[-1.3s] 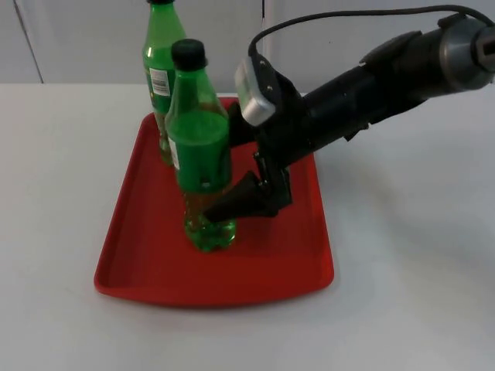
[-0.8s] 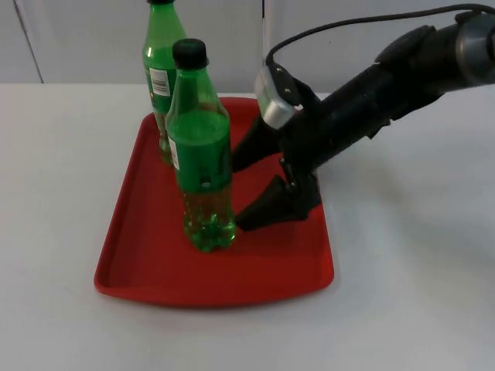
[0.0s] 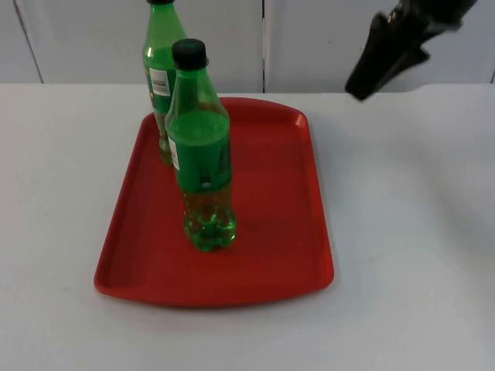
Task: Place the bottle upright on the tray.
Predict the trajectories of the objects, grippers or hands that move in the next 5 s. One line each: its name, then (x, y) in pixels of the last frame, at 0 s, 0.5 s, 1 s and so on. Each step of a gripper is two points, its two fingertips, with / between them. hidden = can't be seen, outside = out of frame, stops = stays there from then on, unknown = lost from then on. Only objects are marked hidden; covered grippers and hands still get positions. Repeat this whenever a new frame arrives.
robot's right gripper: (360, 86)/(379, 65) outside outside outside stops

